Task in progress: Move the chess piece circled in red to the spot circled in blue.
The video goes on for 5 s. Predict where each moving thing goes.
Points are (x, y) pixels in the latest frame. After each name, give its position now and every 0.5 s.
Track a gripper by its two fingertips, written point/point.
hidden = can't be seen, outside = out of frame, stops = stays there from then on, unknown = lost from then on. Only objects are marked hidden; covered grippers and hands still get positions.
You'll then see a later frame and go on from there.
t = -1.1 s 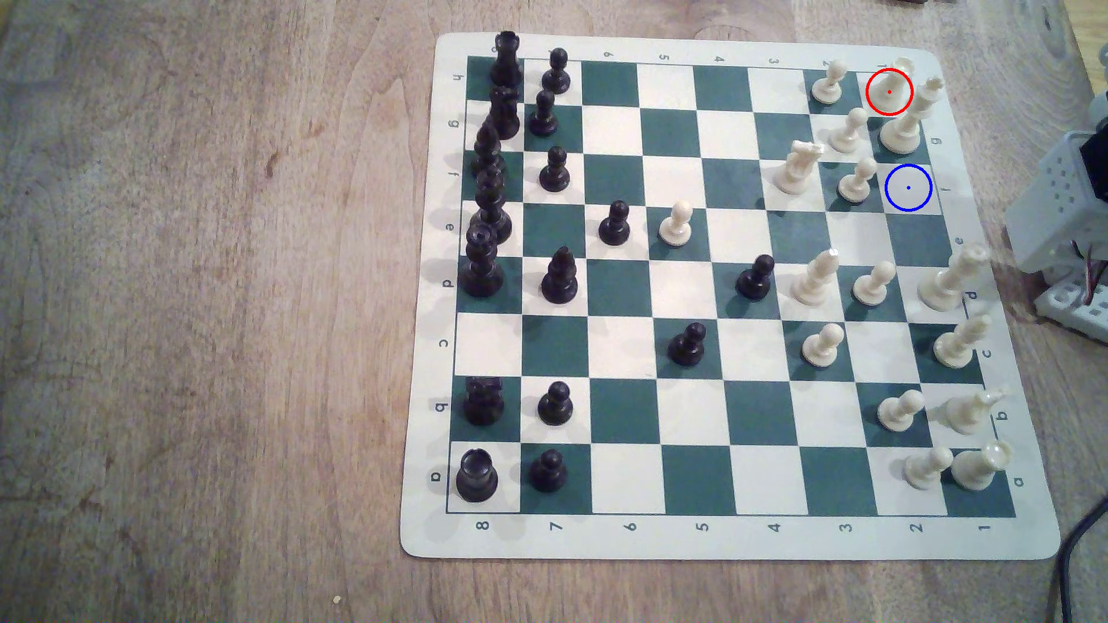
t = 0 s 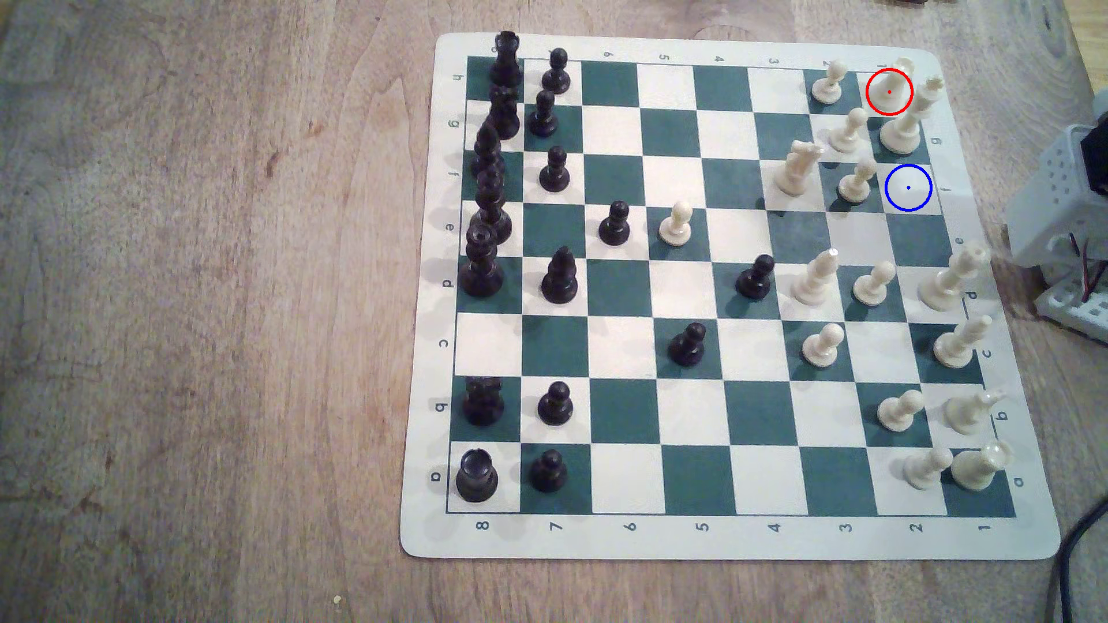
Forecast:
white rook: (892, 83) (892, 83) (892, 83) (892, 83) (892, 83) (892, 83) (892, 83) (892, 83) (892, 83) (913, 67) (949, 42)
gripper: outside outside outside (938, 24)/(949, 18) (913, 42)/(932, 35) (898, 59)/(918, 50) (889, 67)/(909, 58) (882, 77)/(899, 69) (882, 75)/(892, 70) (907, 30)/(917, 25) (948, 42)/(957, 35)

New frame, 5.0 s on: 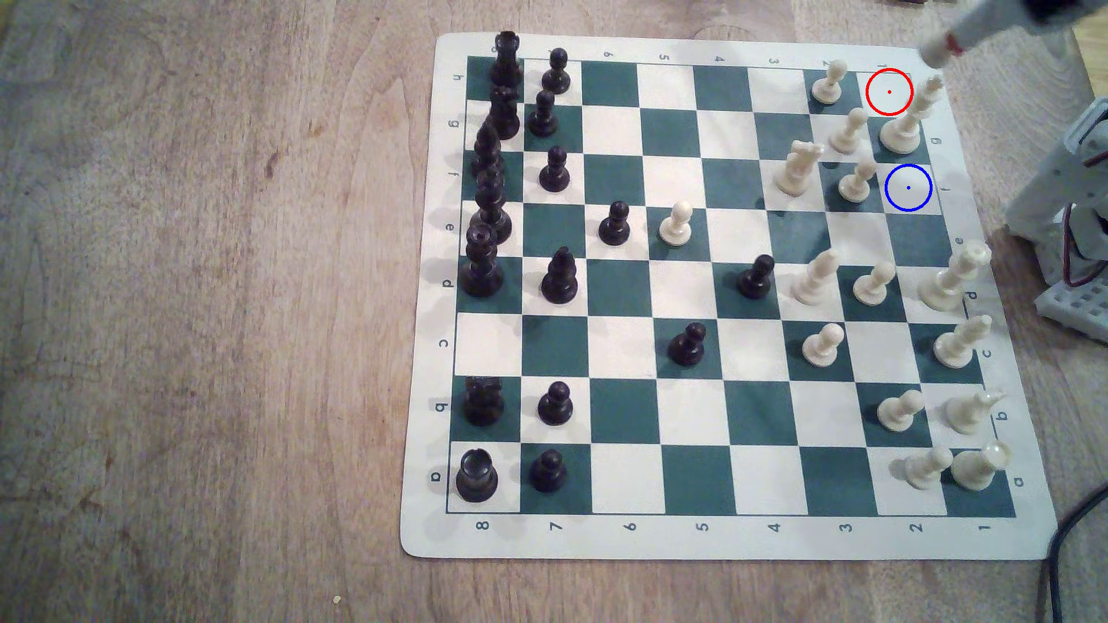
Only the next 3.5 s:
white rook: (949, 42) (957, 85) (966, 128) (940, 170) (925, 182) (917, 182) stops
gripper: (948, 42)/(957, 35) (988, 87)/(994, 78) (978, 137)/(983, 126) (944, 166)/(949, 156) (930, 176)/(936, 166) (916, 170)/(921, 160) stops

